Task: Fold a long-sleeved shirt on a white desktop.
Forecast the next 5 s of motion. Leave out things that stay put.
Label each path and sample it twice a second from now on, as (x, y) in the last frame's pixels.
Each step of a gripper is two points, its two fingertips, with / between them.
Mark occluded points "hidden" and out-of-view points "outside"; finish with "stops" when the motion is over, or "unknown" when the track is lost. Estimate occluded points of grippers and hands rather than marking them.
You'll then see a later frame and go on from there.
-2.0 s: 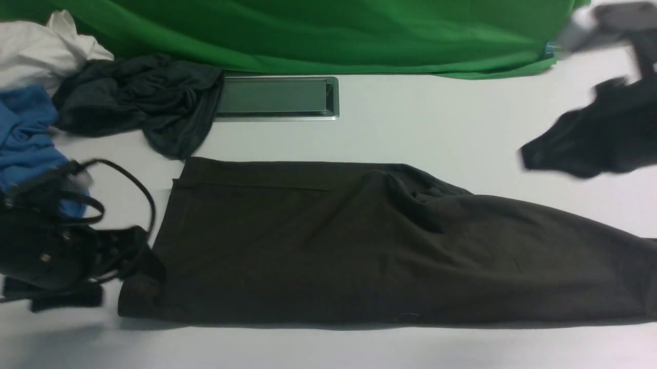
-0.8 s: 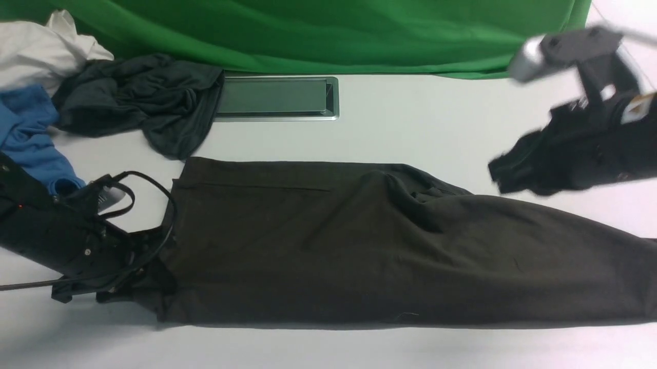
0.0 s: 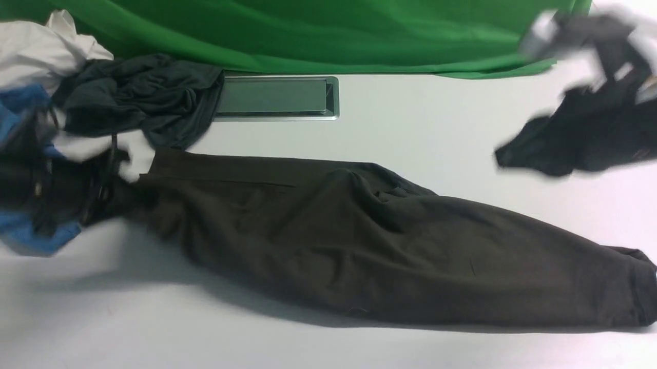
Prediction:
dark long-sleeved shirt: (388, 247) (462, 225) (518, 258) (517, 258) (517, 258) (516, 258) (516, 258) (516, 257) (518, 252) (524, 238) (524, 248)
robot's left gripper: (144, 205)/(152, 198) (479, 90)/(492, 88) (620, 256)/(653, 267) (537, 124)/(601, 155) (420, 202)/(422, 203) (416, 272)/(418, 273) stops
robot's right gripper: (499, 159)/(505, 157) (612, 15)/(624, 12) (618, 41)/(632, 36) outside (527, 207)/(551, 192) (448, 190)/(474, 182) (434, 212)/(460, 207) (452, 216)/(454, 216) (533, 159)/(535, 159) (644, 159)/(647, 159) (619, 105)/outside

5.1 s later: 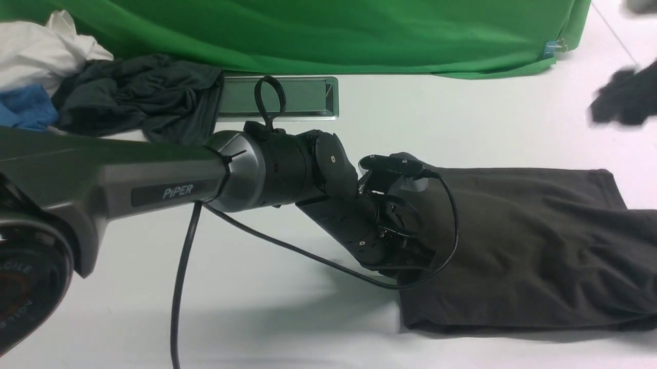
dark long-sleeved shirt: (524, 250) (524, 251) (436, 217) (406, 216) (421, 218) stops
robot's left gripper: (415, 276)/(417, 277) (415, 281)/(416, 282) (345, 254)/(346, 255) (276, 243)/(278, 244) (252, 200)/(253, 200) (349, 213)/(350, 213) (345, 179)/(346, 179) (263, 130)/(265, 131) (149, 354)/(150, 355) (93, 348)/(94, 350) (6, 257)/(9, 259)
robot's right gripper: (595, 118)/(631, 116) (607, 287)/(609, 287) (477, 247)/(479, 247) (434, 248)/(437, 248) (479, 203)/(482, 202) (477, 162)/(484, 161) (518, 113)/(530, 111) outside outside stops

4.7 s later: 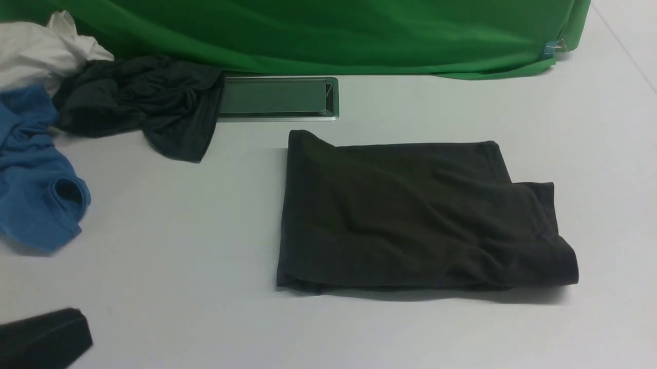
robot's left gripper: (78, 335)/(80, 337) outside (25, 283)/(28, 283) (54, 316)/(56, 316) stops

